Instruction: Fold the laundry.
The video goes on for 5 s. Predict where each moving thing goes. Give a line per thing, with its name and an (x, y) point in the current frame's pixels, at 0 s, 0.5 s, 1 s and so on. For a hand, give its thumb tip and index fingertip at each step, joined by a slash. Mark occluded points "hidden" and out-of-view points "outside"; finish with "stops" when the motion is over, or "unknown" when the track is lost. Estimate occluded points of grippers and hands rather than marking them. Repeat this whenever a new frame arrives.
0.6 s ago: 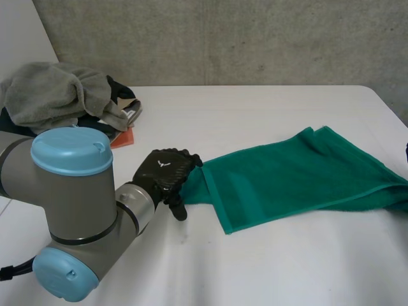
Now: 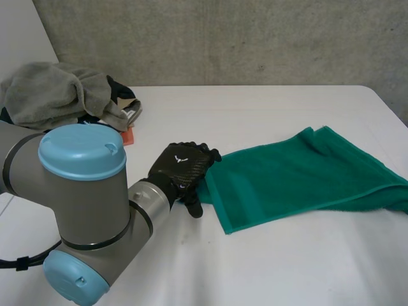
green towel: (296, 179) (298, 180) (299, 180) (301, 180) (302, 179) (286, 172) (266, 162) (251, 151) (235, 140) (231, 137) (235, 97)
left robot hand: (197, 214)/(219, 159) (210, 221)/(232, 176) (223, 229)/(245, 192) (234, 233)/(255, 206) (231, 213)/(247, 194) (166, 174)/(178, 158) (123, 155)/(133, 139) (120, 153)/(129, 138) (117, 151)/(126, 136) (112, 152)/(121, 136) outside
right robot hand: outside outside outside (381, 199)/(371, 181) (381, 201)/(371, 183) (378, 184)/(365, 168) (367, 171)/(353, 155) (354, 168)/(341, 150) (341, 165)/(329, 146) (336, 163)/(321, 146) outside

